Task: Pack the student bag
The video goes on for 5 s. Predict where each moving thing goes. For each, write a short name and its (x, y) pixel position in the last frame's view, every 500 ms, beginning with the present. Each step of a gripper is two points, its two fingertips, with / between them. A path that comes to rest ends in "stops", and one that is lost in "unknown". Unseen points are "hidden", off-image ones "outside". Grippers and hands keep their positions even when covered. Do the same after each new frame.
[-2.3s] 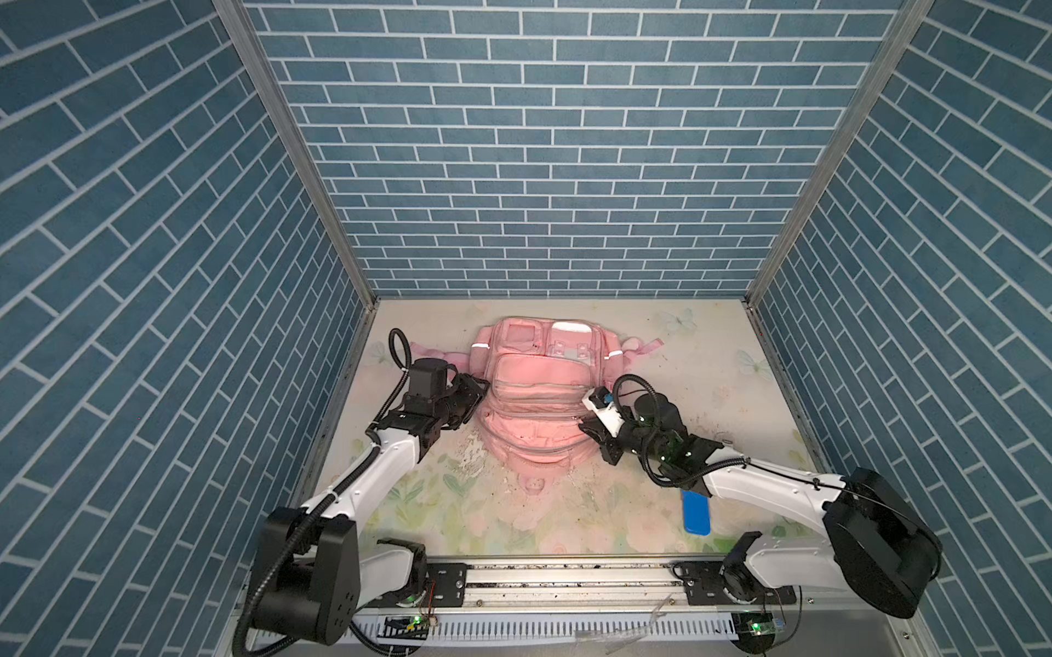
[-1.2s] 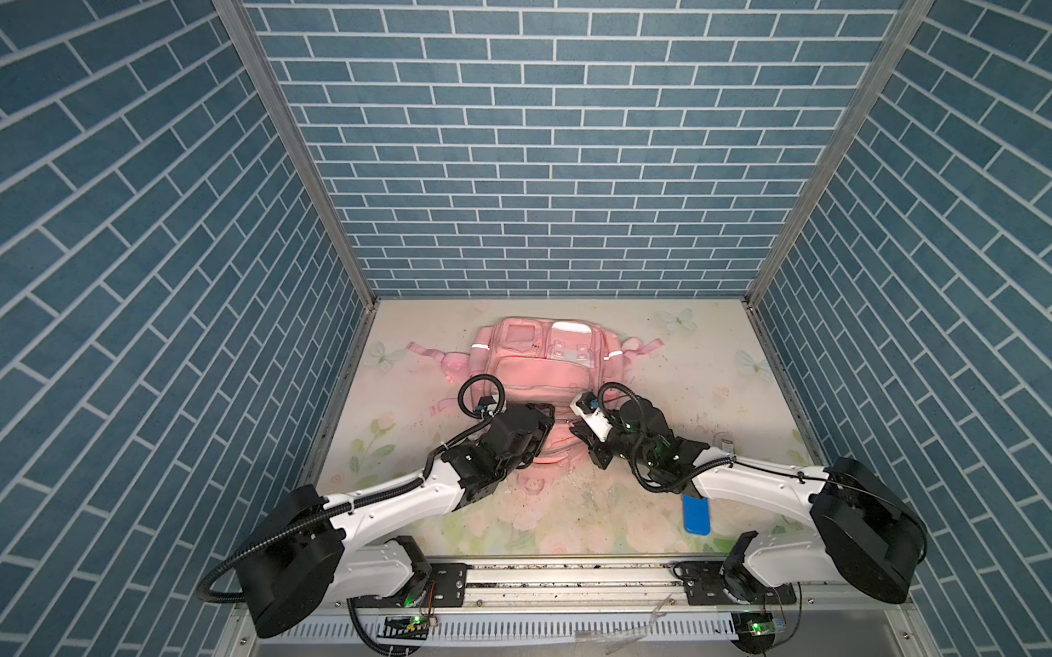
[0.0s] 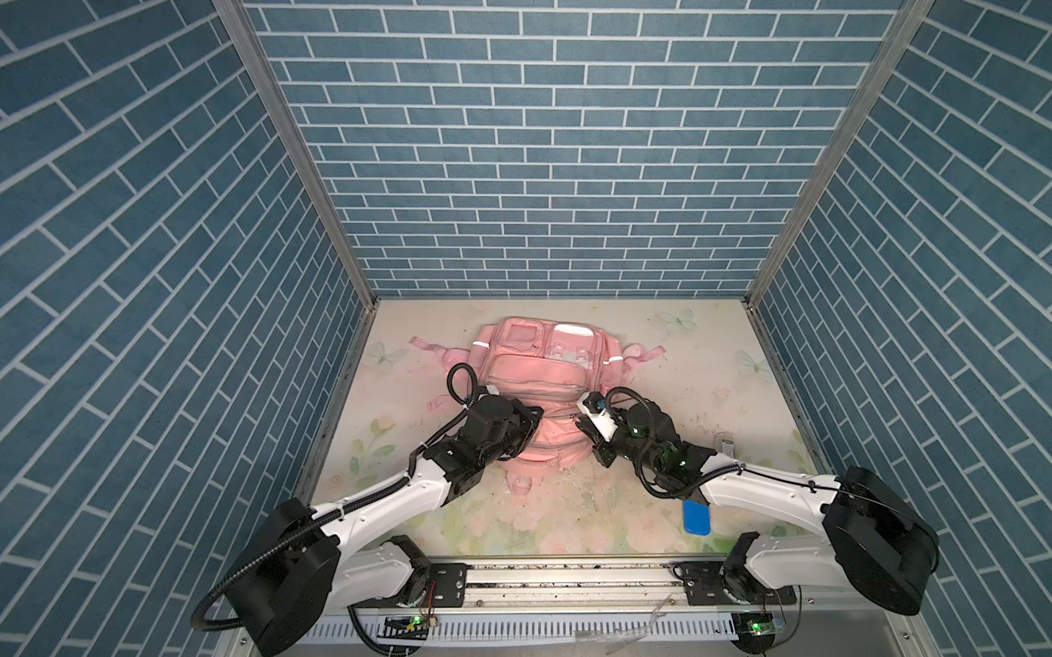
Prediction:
robot's left gripper: (540, 411)/(541, 410) (529, 413)/(530, 412) (530, 417)/(530, 416) (529, 419)/(529, 418) (527, 418)/(528, 416) (535, 424)/(535, 423) (523, 424)/(534, 413) (536, 385)/(555, 392) (556, 401)/(564, 420) (559, 406)/(566, 425) (562, 412)/(563, 413)
robot's right gripper: (579, 423)/(580, 421) (589, 418)/(591, 416) (604, 410)/(605, 408) (613, 398)/(615, 397) (606, 385)/(607, 384) (603, 366)/(613, 361) (627, 368)/(654, 362) (636, 407)/(658, 397) (634, 415)/(654, 402) (630, 418)/(649, 404) (625, 420)/(641, 406)

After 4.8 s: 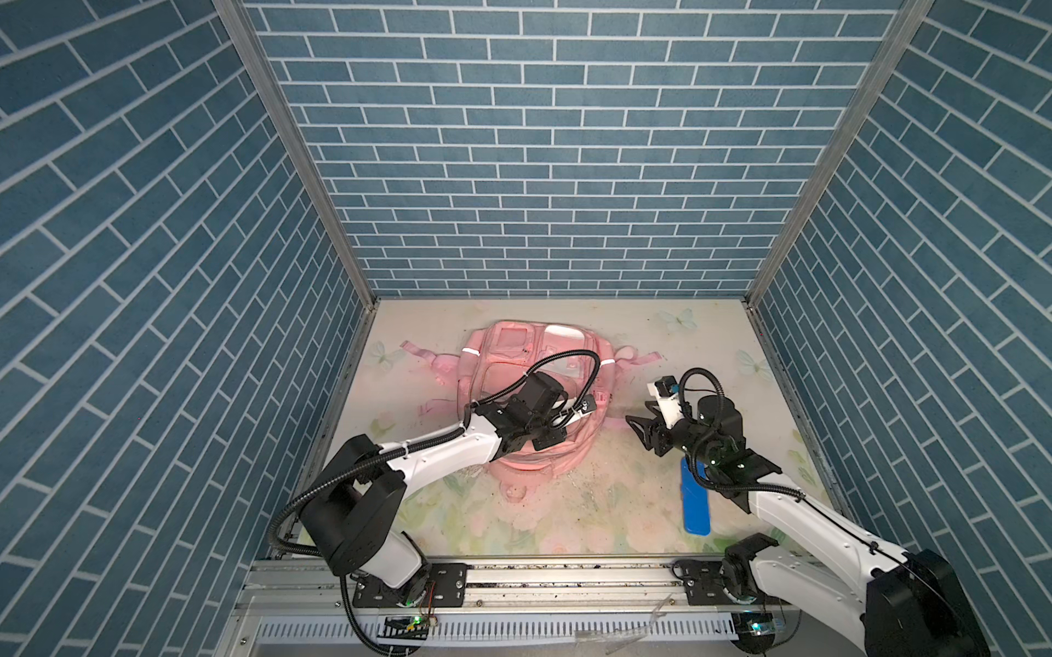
pink backpack: (536, 397) (534, 398) (529, 406) (529, 412) (529, 412) (529, 412) (529, 414) (531, 417) stops
robot's left gripper: (560, 415)/(562, 420) (561, 409)/(562, 410) (557, 417)/(558, 418) (548, 421)/(549, 423) (548, 423)/(548, 424) (548, 424)/(548, 425) (547, 424)/(547, 426) (553, 420)/(553, 421) (569, 419)/(569, 420) (519, 402)/(534, 427) (517, 414)/(530, 443)
robot's right gripper: (627, 418)/(645, 405) (621, 426)/(636, 412) (596, 410)/(609, 393) (578, 408)/(585, 392) (571, 411)/(574, 393) (570, 417)/(571, 398) (565, 421)/(565, 412) (573, 414)/(573, 411) (580, 423)/(581, 421) stops

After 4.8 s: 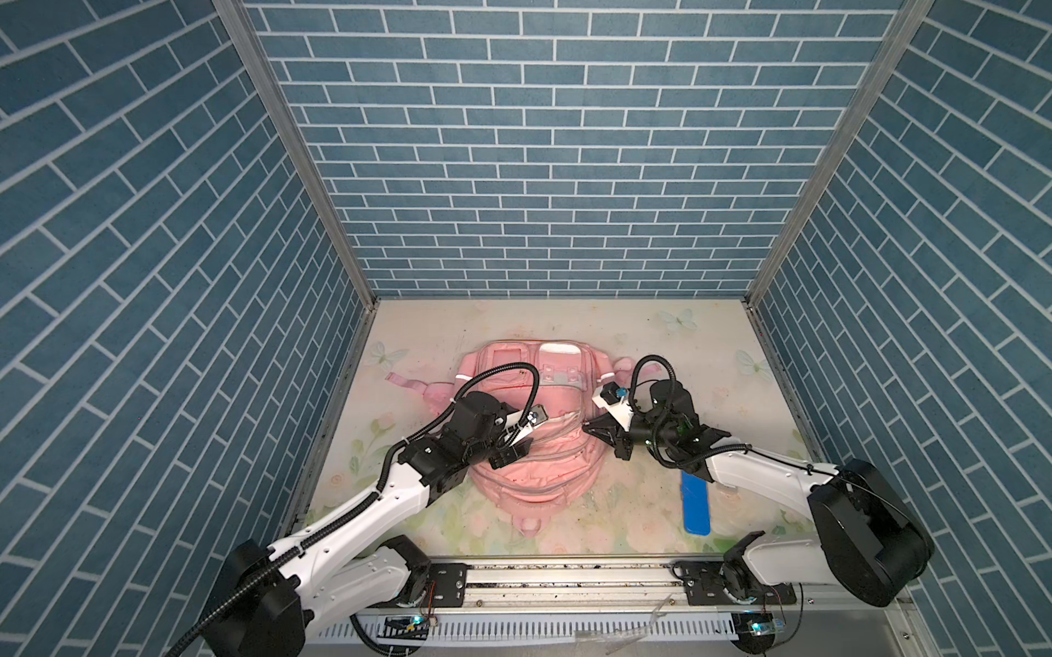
robot's left gripper: (520, 414)/(531, 440) (511, 421)/(523, 450) (521, 434)/(522, 435) (536, 418)/(537, 419) (534, 419)/(535, 420) (550, 425)/(551, 426) (554, 419)/(555, 420) (545, 403)/(566, 417) (527, 429)/(545, 448) (556, 427)/(557, 428) (565, 418)/(567, 418)
robot's right gripper: (584, 427)/(585, 425) (585, 428)/(586, 426) (588, 412)/(589, 410) (591, 390)/(592, 389) (583, 407)/(584, 405) (577, 391)/(579, 389) (566, 412)/(567, 410) (572, 414)/(573, 412) (573, 414)/(574, 412) (585, 389)/(586, 387) (581, 404)/(582, 402)

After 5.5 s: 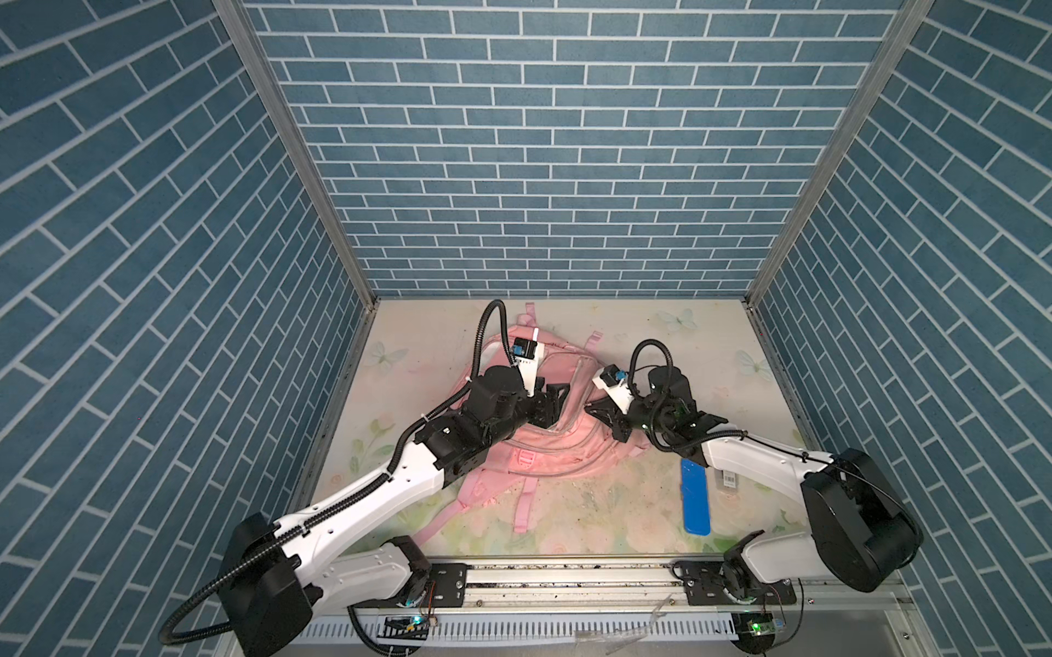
robot's left gripper: (547, 381)/(569, 387) (578, 368)/(599, 375) (585, 383)/(605, 392) (589, 386)/(590, 386) (592, 364)/(593, 363) (590, 355)/(591, 355) (590, 348)/(590, 347) (590, 341)/(591, 340) (593, 338)/(593, 338) (586, 338)/(587, 337) (554, 347)/(555, 347)
robot's right gripper: (586, 410)/(587, 408) (586, 417)/(588, 415) (587, 419)/(589, 417) (596, 417)/(597, 415) (603, 402)/(605, 399) (595, 412)/(597, 410) (583, 412)/(585, 410) (573, 415)/(575, 413) (562, 414)/(563, 412) (560, 420)/(574, 403) (632, 368)/(656, 363)

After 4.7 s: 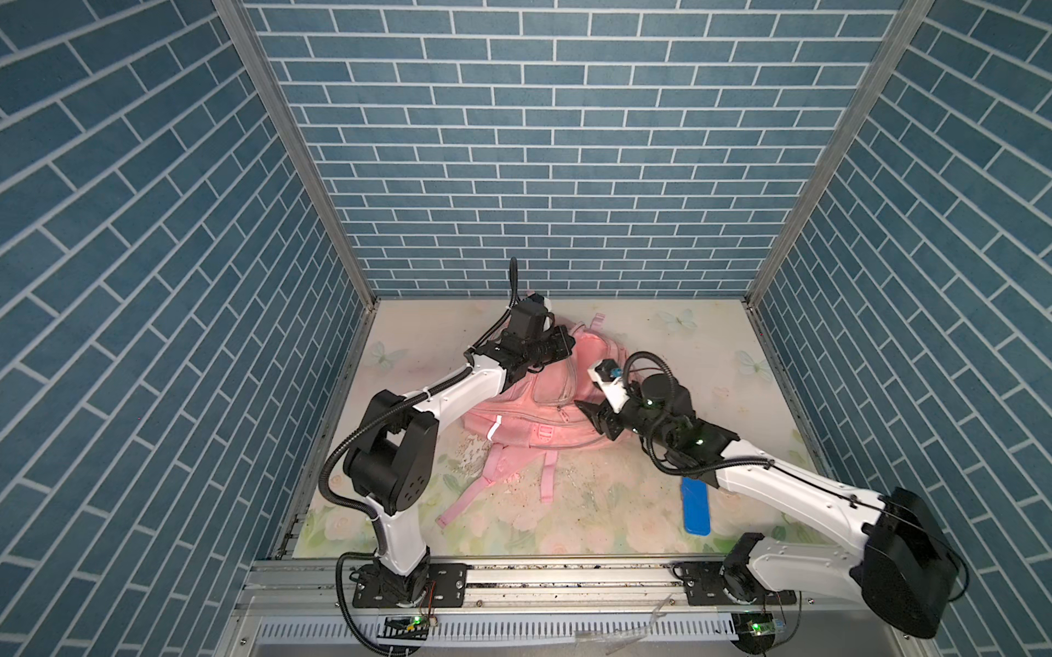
blue pencil case: (695, 494) (695, 494) (695, 494) (697, 494) (691, 493) (685, 492) (679, 491) (667, 434) (664, 427) (628, 371) (583, 349)
robot's left gripper: (572, 340)/(572, 340) (548, 349)/(554, 349) (528, 340)/(554, 343) (527, 363)/(558, 369) (529, 366)/(559, 372) (537, 374)/(562, 380) (550, 380)/(573, 389) (568, 393)/(588, 404) (575, 394)/(576, 394) (549, 370)/(550, 370) (540, 369)/(541, 369)
robot's right gripper: (577, 402)/(594, 384) (653, 382)/(680, 383) (669, 445)/(703, 457) (669, 476)/(706, 491) (657, 473)/(694, 487) (657, 506)/(697, 518) (665, 507)/(690, 515) (655, 449)/(679, 456) (653, 443)/(676, 450) (613, 387)/(632, 395) (566, 358)/(579, 369)

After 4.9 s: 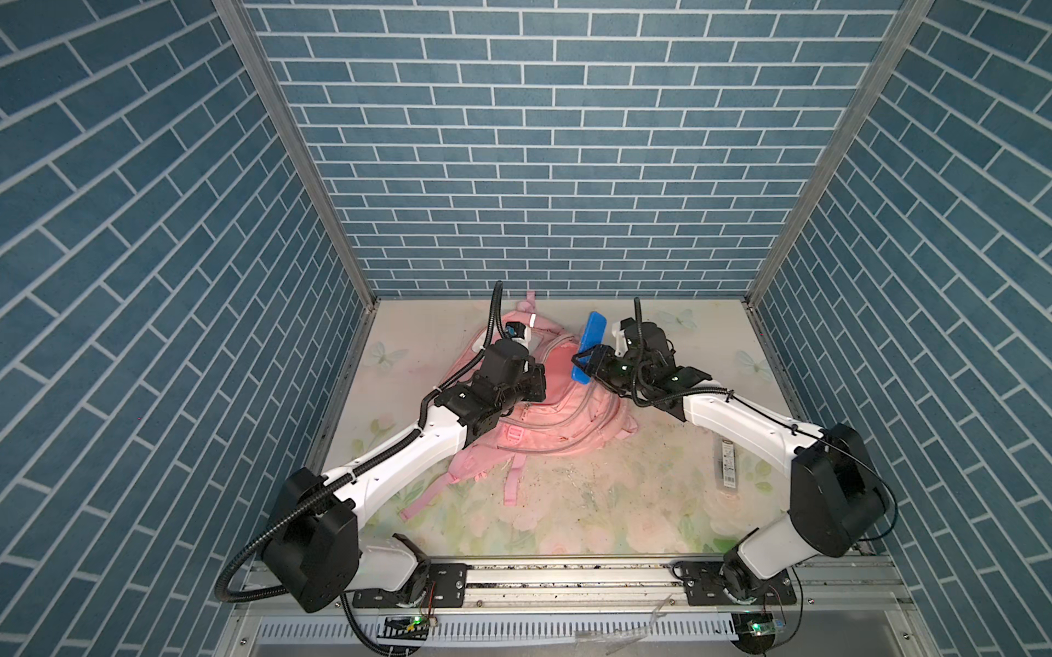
blue pencil case: (588, 347) (569, 356) (559, 365) (556, 370) (556, 371) (557, 372) hidden hidden hidden hidden hidden
small clear plastic case: (727, 462) (727, 462) (727, 462) (727, 462) (727, 462) (727, 462) (727, 462) (727, 462) (725, 460) (719, 454) (698, 421)
robot's left gripper: (539, 370)/(540, 370) (539, 368)/(540, 368) (539, 369)/(539, 369) (538, 368)/(538, 368) (540, 371)/(541, 371) (548, 380)/(549, 380) (569, 394)/(582, 398) (562, 368)/(585, 377) (553, 374)/(575, 382) (553, 373)/(574, 381) (543, 381)/(565, 389)
robot's right gripper: (573, 359)/(588, 369) (544, 359)/(554, 372) (537, 378)/(546, 393) (532, 373)/(550, 394) (558, 377)/(568, 385) (598, 352)/(610, 358) (693, 403)/(733, 421) (714, 447)/(753, 471) (702, 455)/(730, 474) (704, 458)/(727, 472) (686, 435)/(701, 446)

